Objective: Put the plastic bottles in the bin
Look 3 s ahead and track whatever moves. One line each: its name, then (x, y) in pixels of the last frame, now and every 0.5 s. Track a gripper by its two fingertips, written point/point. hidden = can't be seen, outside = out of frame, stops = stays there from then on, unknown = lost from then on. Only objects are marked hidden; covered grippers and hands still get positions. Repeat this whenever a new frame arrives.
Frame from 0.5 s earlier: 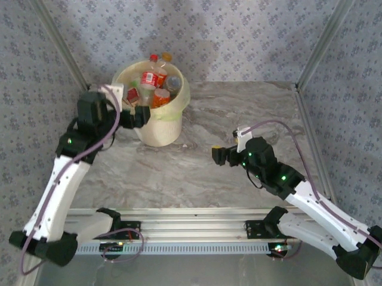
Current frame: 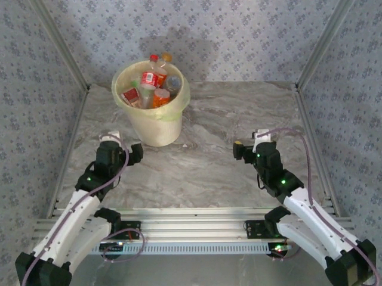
robot's left gripper: (113, 148)/(135, 143) (108, 146)/(131, 144) (108, 140)/(129, 139) (108, 137)/(129, 136) (106, 135)/(127, 132) stops
robot's right gripper: (239, 139)/(263, 138) (256, 142)/(279, 145) (263, 139)/(285, 143) (261, 135)/(282, 138) (257, 133)/(277, 134) stops

